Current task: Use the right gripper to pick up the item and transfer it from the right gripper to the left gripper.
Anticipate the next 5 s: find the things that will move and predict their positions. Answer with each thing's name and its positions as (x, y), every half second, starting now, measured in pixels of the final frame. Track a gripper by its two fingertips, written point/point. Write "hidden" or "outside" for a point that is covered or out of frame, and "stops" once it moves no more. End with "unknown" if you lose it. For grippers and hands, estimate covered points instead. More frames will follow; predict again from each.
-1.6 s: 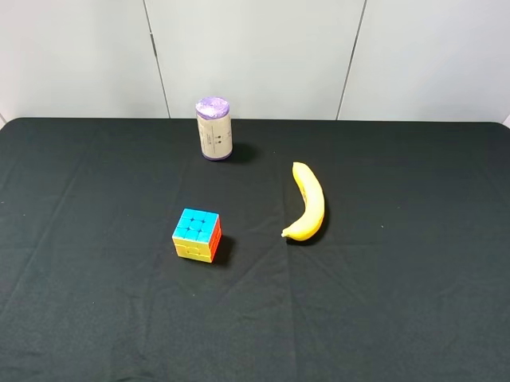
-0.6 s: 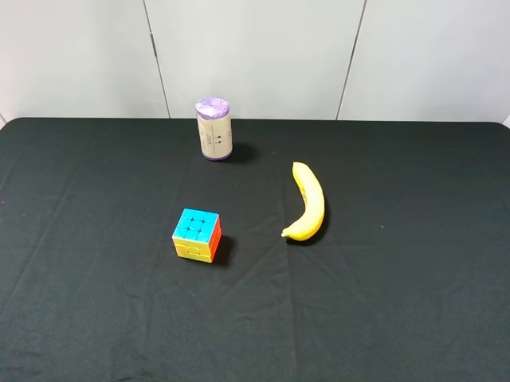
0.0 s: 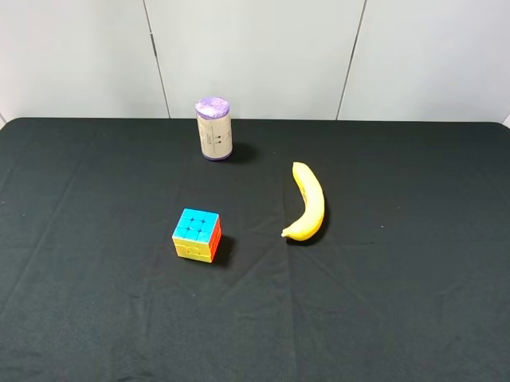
yellow banana: (312, 202) (312, 202) (312, 202) (312, 202) (312, 202) (312, 202) (312, 202) (306, 201) (298, 188) (298, 151) (303, 152)
right gripper: outside outside outside (371, 160)/(438, 142) (307, 192)/(371, 178) (292, 213)/(350, 198) (288, 225)/(338, 209) (293, 224)/(326, 210) (300, 207)/(317, 195) (300, 167)/(318, 155) (311, 168)/(327, 151)

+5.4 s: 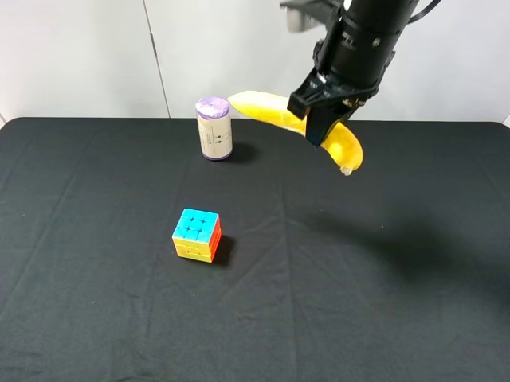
yellow banana: (302, 124) (319, 129) (328, 174) (328, 174) (326, 171) (324, 169) (324, 168) (320, 164) (321, 164) (321, 163) (322, 159)
left gripper: outside outside outside outside (27, 228)/(0, 147) (91, 202)/(67, 122) (211, 214)/(189, 125) (279, 207)/(247, 127) (295, 192)/(269, 134) (291, 175)/(278, 145) (292, 172)/(279, 142)
right gripper: (314, 143)/(330, 125) (335, 151)/(350, 129) (348, 197)/(362, 169) (349, 196)/(362, 168) (346, 193)/(360, 164) (344, 191)/(358, 162) (343, 190)/(357, 162) (341, 187)/(355, 159) (341, 187)/(355, 159) (341, 191)/(356, 156) (337, 201)/(356, 145)

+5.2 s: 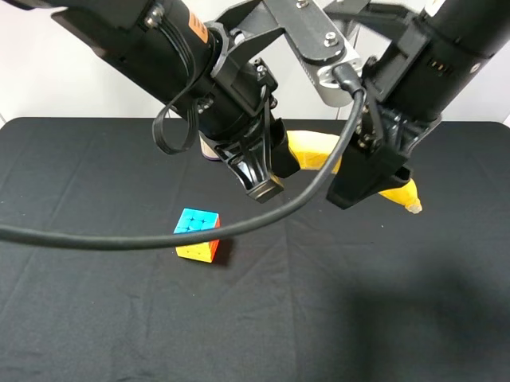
yellow banana: (323, 158) (323, 158) (323, 158) (323, 158) (323, 158) (323, 158) (323, 158) (323, 158) (315, 151) (297, 136) (226, 114)
left gripper: (292, 171)/(280, 141) (292, 171)/(280, 141) (292, 171)/(280, 141) (292, 171)/(280, 141) (293, 171)/(280, 141) (293, 171)/(280, 141) (293, 171)/(280, 141) (293, 171)/(280, 141) (286, 165)/(275, 134) (268, 149)/(260, 118) (203, 128)/(191, 101)
right gripper: (335, 205)/(356, 140) (350, 171)/(368, 113) (420, 166)/(440, 107) outside outside outside outside outside outside outside outside

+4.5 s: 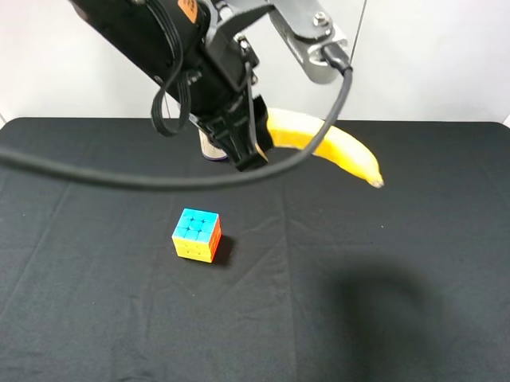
yellow banana: (296, 135) (223, 113) (150, 91) (137, 149) (136, 176) (135, 190) (133, 200) (130, 203) (128, 207) stops
left gripper: (267, 149)/(259, 118) (200, 127)/(188, 100) (133, 106)/(118, 82) (123, 166)/(108, 146) (126, 201)/(112, 180) (123, 213)/(109, 191) (120, 214)/(95, 193) (115, 197)/(66, 180) (111, 181)/(37, 168) outside outside

